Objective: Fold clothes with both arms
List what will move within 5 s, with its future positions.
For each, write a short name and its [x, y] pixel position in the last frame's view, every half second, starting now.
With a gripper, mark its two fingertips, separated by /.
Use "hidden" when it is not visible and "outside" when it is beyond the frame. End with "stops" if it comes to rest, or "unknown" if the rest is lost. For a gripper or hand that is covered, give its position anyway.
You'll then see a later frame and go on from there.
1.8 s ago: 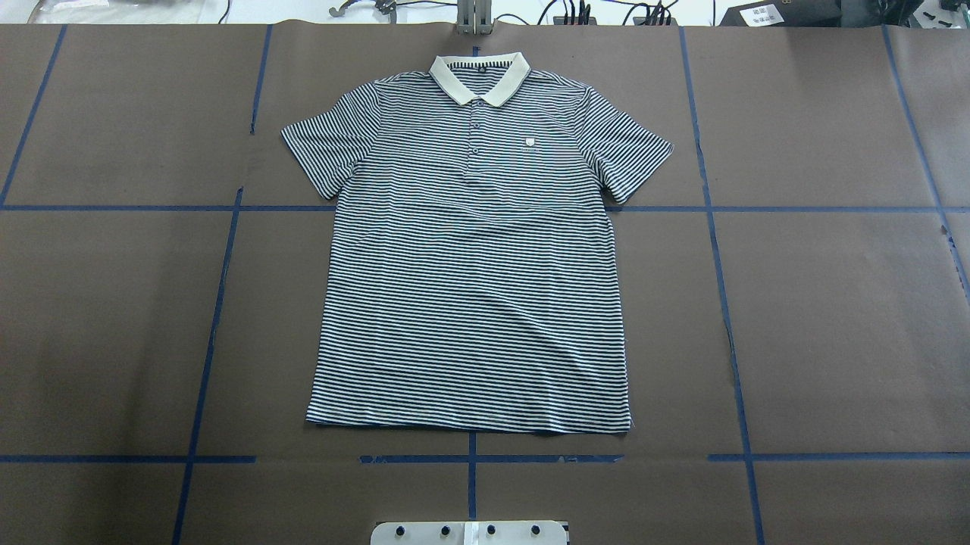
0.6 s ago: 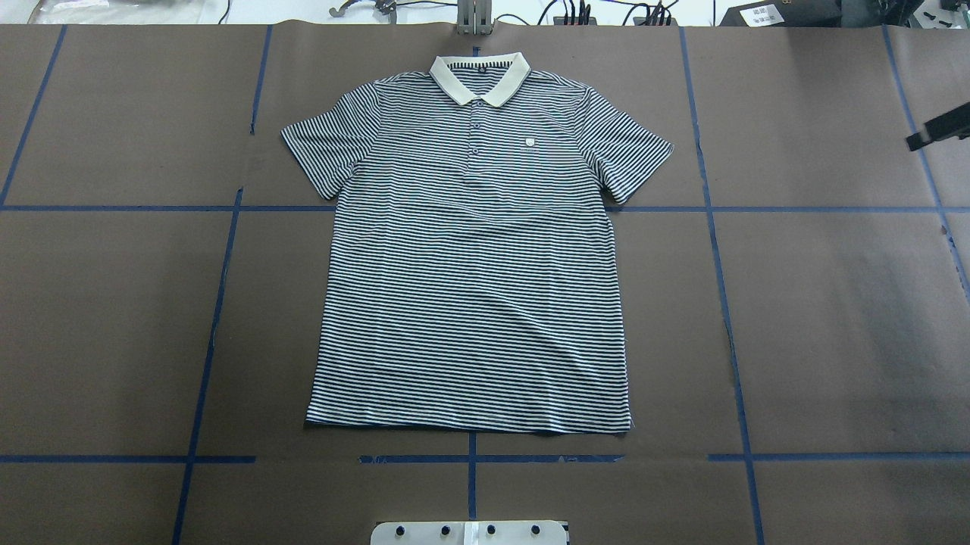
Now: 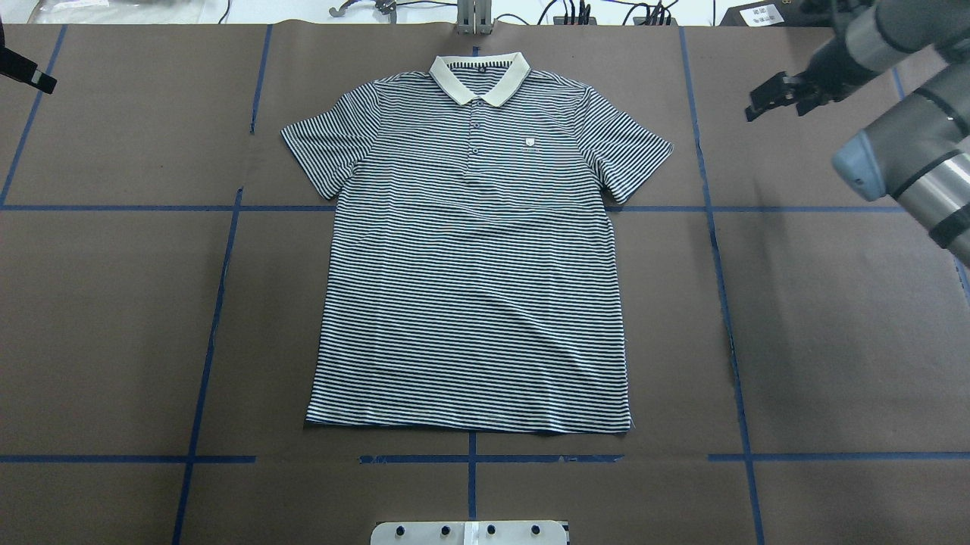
robot's left gripper: [15, 71]/[63, 88] [27, 72]/[74, 88] [29, 70]/[76, 86] [30, 68]/[77, 85] [30, 68]/[77, 85] [31, 67]/[78, 84] [29, 68]/[76, 84] [30, 67]/[77, 84] [39, 63]/[86, 78] [157, 95]/[208, 96] [237, 127]/[288, 117]
robot's right gripper: [708, 110]/[757, 104] [643, 128]/[691, 123] [644, 139]/[691, 134] [646, 145]/[686, 141] [657, 142]/[663, 141] [639, 124]/[640, 124] [573, 128]/[574, 128] [529, 121]/[539, 119] [516, 115]/[559, 109] [550, 123]/[603, 122] [578, 131]/[630, 132]

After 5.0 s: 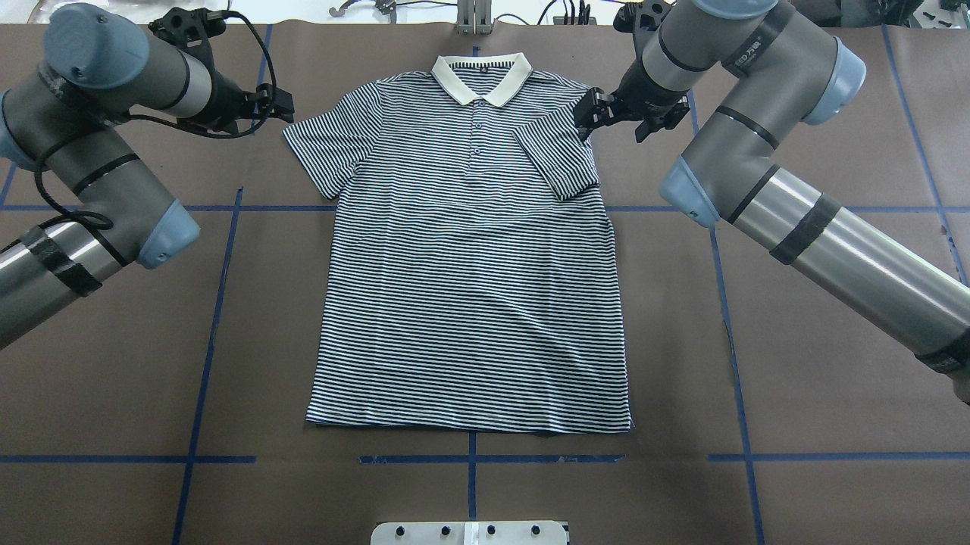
robot's left gripper: [237, 127]/[288, 117] [264, 138]/[313, 128] [274, 138]/[322, 129] [272, 135]/[316, 127] [274, 129]/[309, 124] [283, 127]/[305, 125] [298, 125]/[299, 124] [337, 97]/[338, 97] [412, 99]/[412, 99] [421, 111]/[450, 103] [384, 120]/[438, 110]
robot's right gripper: [578, 132]/[631, 132] [602, 123]/[655, 122] [607, 116]/[660, 112] [605, 118]/[658, 114] [604, 120]/[658, 117] [606, 121]/[659, 118] [608, 122]/[661, 118] [609, 121]/[662, 117] [608, 121]/[661, 118] [608, 121]/[661, 117] [608, 127]/[663, 125]

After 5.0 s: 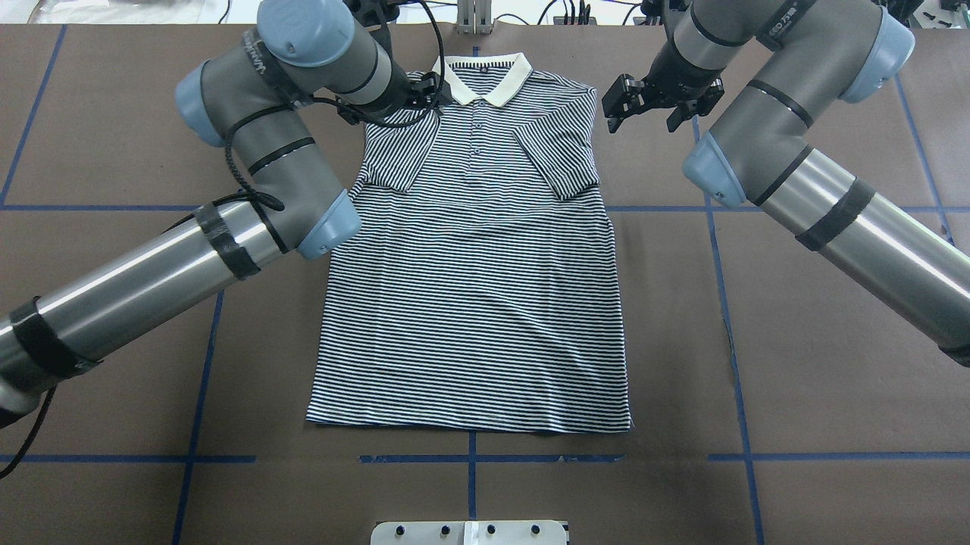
robot's left gripper: [383, 121]/[437, 111] [304, 145]/[364, 146] [271, 159]/[332, 163] [276, 154]/[338, 158] [278, 151]/[340, 154] [277, 151]/[339, 153] [276, 151]/[339, 154] [278, 196]/[339, 187] [283, 326]/[340, 305] [288, 402]/[345, 379] [291, 421]/[341, 400]
robot's right gripper: [608, 128]/[663, 126] [604, 222]/[661, 227] [597, 350]/[657, 362] [594, 400]/[653, 411] [600, 405]/[654, 414] [604, 409]/[645, 415] [613, 412]/[614, 412] [608, 409]/[609, 409] [611, 395]/[612, 396] stops

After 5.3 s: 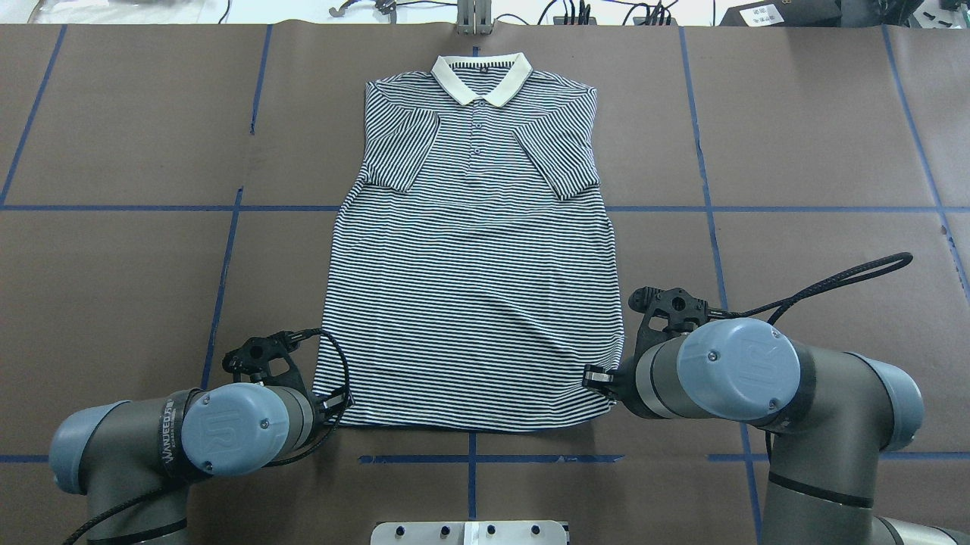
striped polo shirt: [474, 256] [475, 256] [476, 262] [477, 328] [477, 286] [477, 245] [474, 224] [472, 217] stops
robot's left gripper: [297, 421]/[338, 404] [324, 412]/[325, 411] [315, 419]/[316, 419] [302, 490]/[303, 490] [296, 435]/[297, 435] [291, 283]/[293, 283] [307, 181]/[309, 181] [321, 150]/[321, 150] [317, 146]/[318, 146] [326, 139]/[327, 139] [327, 137]/[333, 136]
robot's right gripper: [608, 389]/[609, 390] [609, 389]/[610, 389] [628, 408]/[629, 408] [655, 480]/[656, 481] [648, 388]/[649, 388] [643, 247]/[645, 247] [620, 167]/[621, 167] [597, 124]/[598, 124] [599, 111]/[600, 111] [594, 109]/[595, 110] [590, 111]/[597, 112]

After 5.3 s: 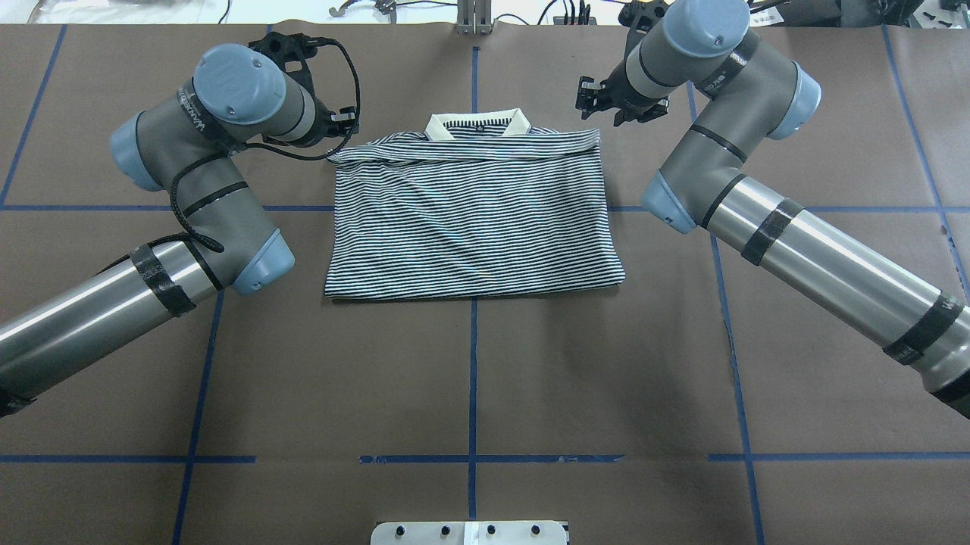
striped polo shirt: [473, 212] [473, 212] [473, 212] [473, 212] [473, 212] [481, 217] [513, 245] [557, 323] [579, 365] stops
robot's left gripper: [315, 138]/[344, 133] [305, 137]/[357, 129] [313, 133]/[365, 124] [316, 131]/[369, 122] [317, 130]/[370, 121] [318, 130]/[371, 120] [323, 127]/[376, 118] [330, 131]/[385, 122] [344, 155]/[399, 147] [380, 263]/[436, 245] [386, 339]/[439, 315]
robot's right gripper: [582, 108]/[608, 114] [566, 118]/[616, 130] [582, 207]/[633, 221] [575, 254]/[627, 265] [583, 266]/[622, 274] [607, 270]/[609, 271] [647, 313]/[649, 313] [667, 457]/[669, 458] [643, 511]/[674, 512] [602, 396]/[662, 403] [590, 347]/[649, 355]

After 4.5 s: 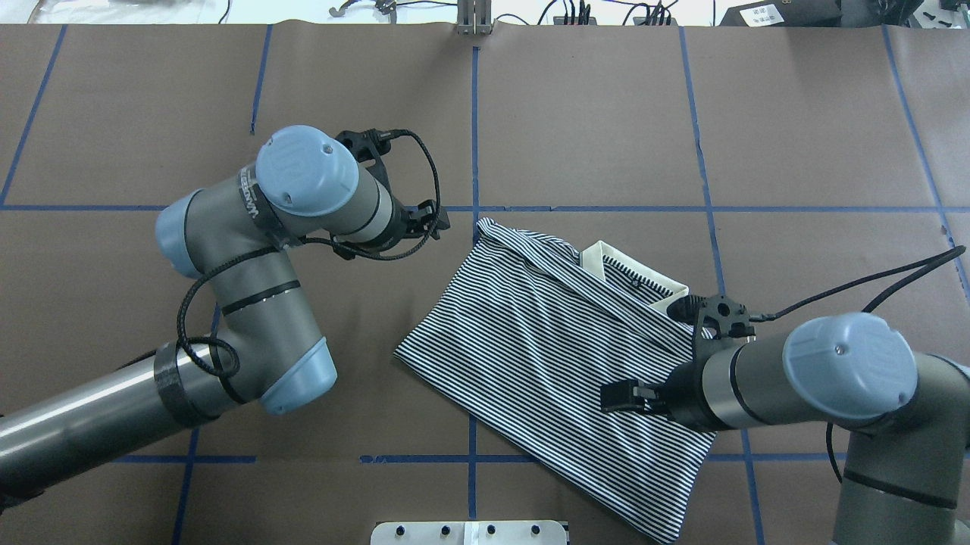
striped polo shirt: [580, 369] [580, 369] [580, 369] [580, 369] [580, 369] [580, 369] [570, 363] [554, 354] [539, 346] [502, 309] [469, 264]
robot's left gripper: [378, 250]/[433, 234] [386, 338]/[439, 314] [389, 337]/[436, 313] [381, 339]/[427, 317] [384, 347]/[430, 325] [390, 352]/[433, 331] [410, 343]/[416, 340] [406, 332]/[407, 332] [376, 270]/[377, 270] [373, 182]/[375, 181] [391, 119]/[392, 119]
robot's right gripper: [604, 408]/[662, 414] [591, 348]/[650, 357] [585, 344]/[644, 353] [586, 342]/[645, 352] [589, 339]/[649, 349] [594, 334]/[654, 345] [595, 332]/[654, 343] stops

